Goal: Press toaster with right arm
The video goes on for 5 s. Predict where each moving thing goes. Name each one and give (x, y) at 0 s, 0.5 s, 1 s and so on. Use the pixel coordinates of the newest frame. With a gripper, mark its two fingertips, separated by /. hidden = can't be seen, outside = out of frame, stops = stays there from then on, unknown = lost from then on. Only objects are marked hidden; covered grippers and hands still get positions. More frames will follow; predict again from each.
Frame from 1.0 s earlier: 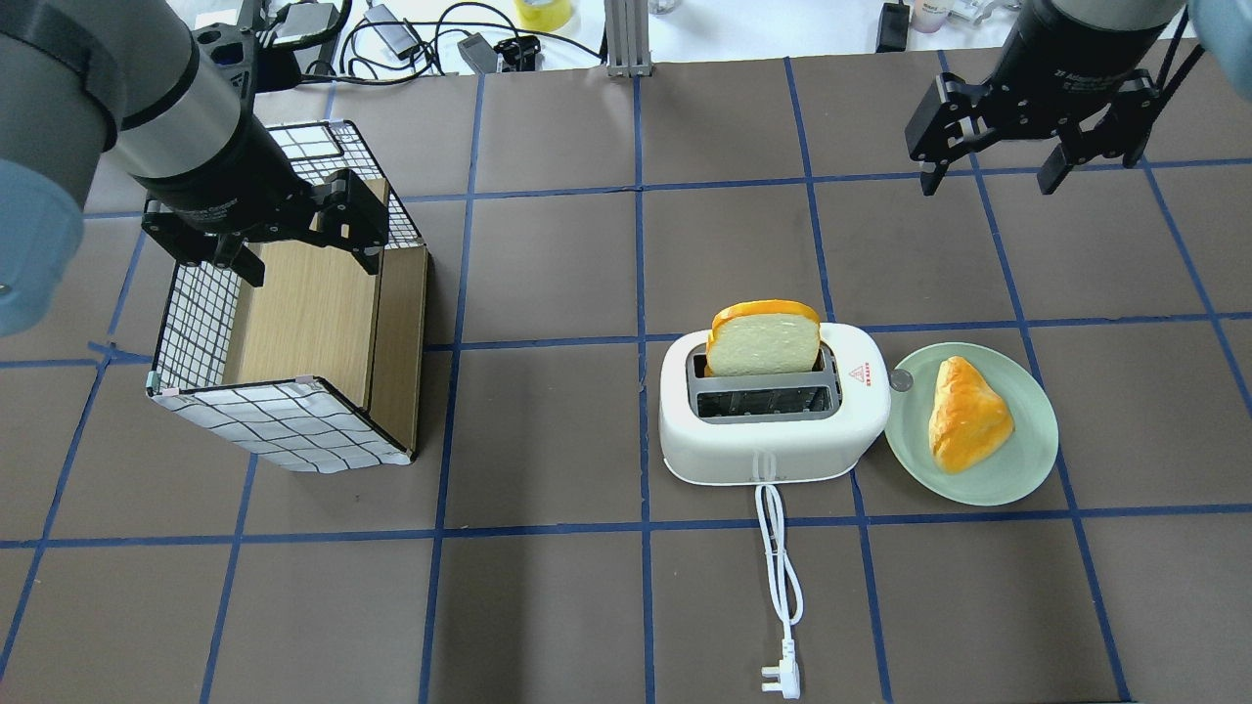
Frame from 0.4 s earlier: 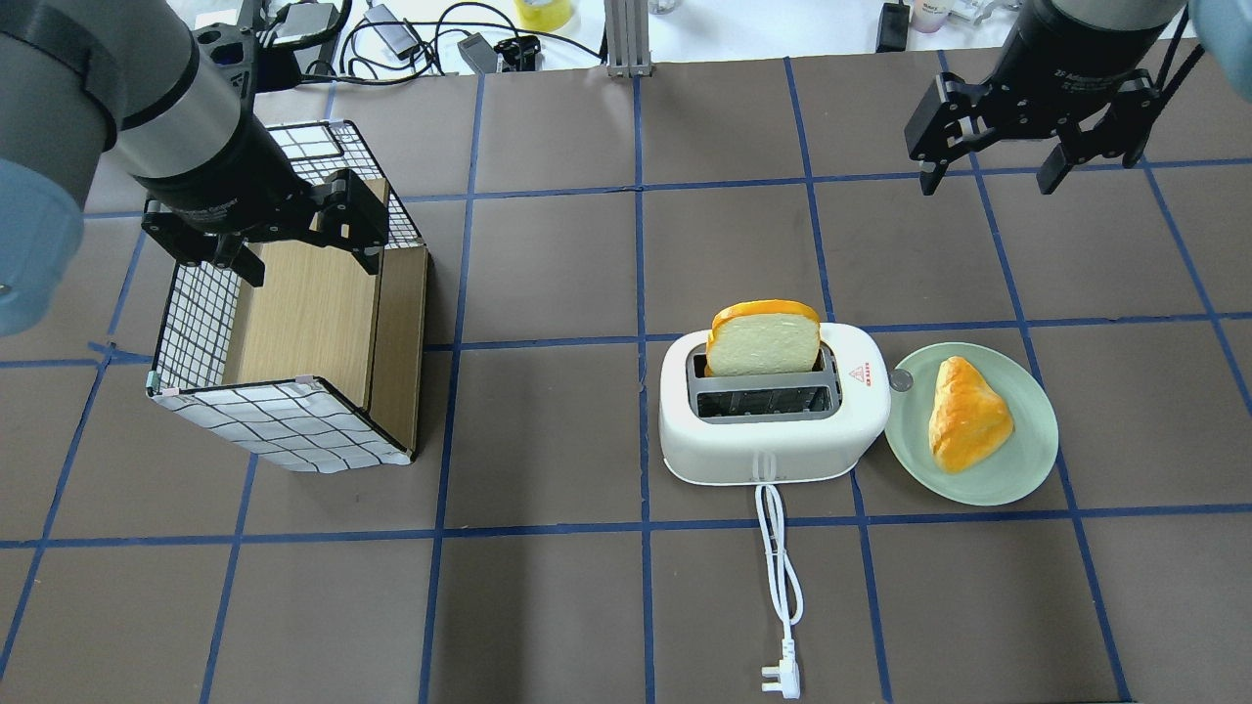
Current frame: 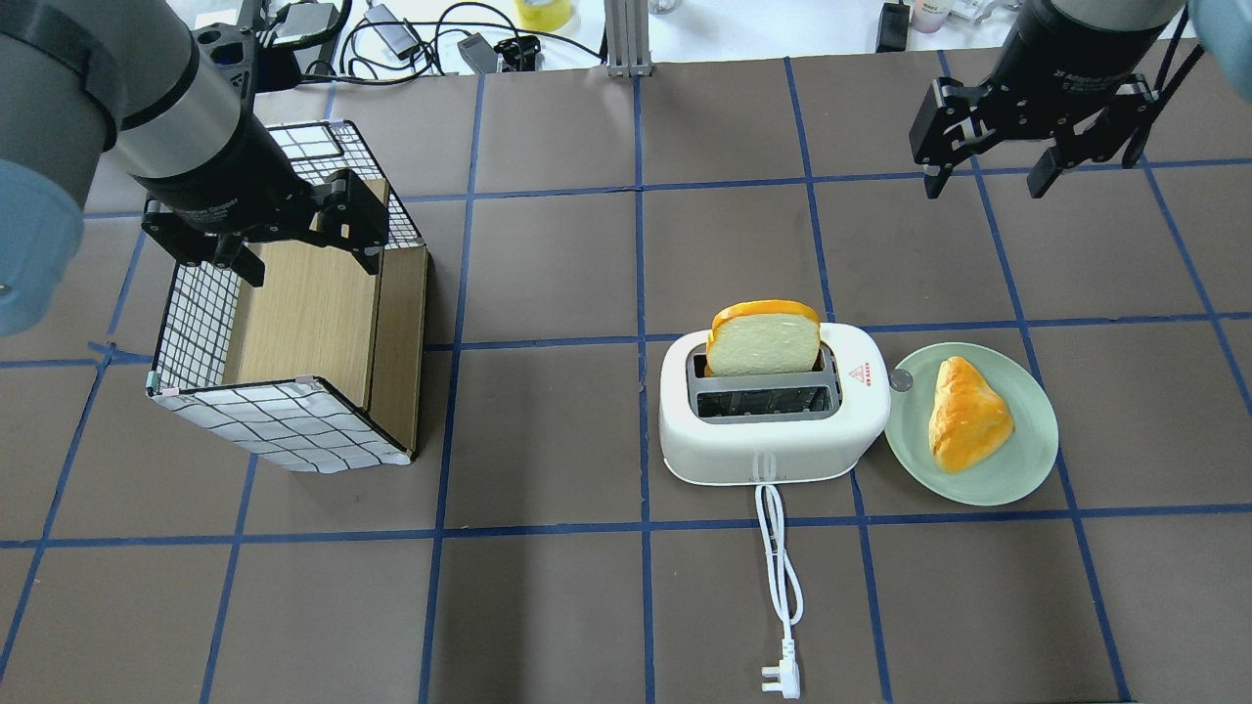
robot's right gripper: (935, 188)/(1035, 187) (952, 200)/(982, 201) (941, 235)/(942, 235) (941, 282)/(942, 282) (929, 346)/(930, 346) (910, 367)/(910, 367) (906, 372)/(907, 372) (901, 379)/(901, 379) stops

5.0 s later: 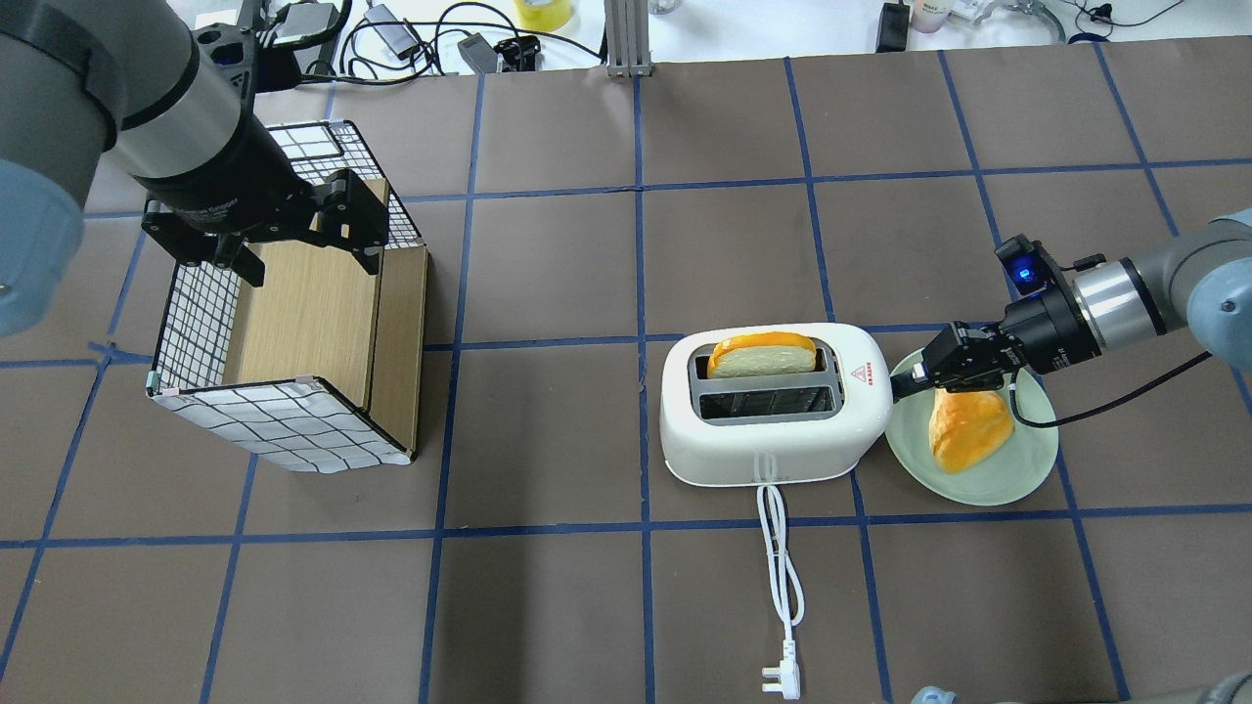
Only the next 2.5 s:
robot's right gripper: (899, 386)/(899, 386) (926, 354)/(927, 354) (981, 280)/(981, 280) (960, 230)/(960, 230) (909, 220)/(912, 220) (891, 172)/(951, 178)

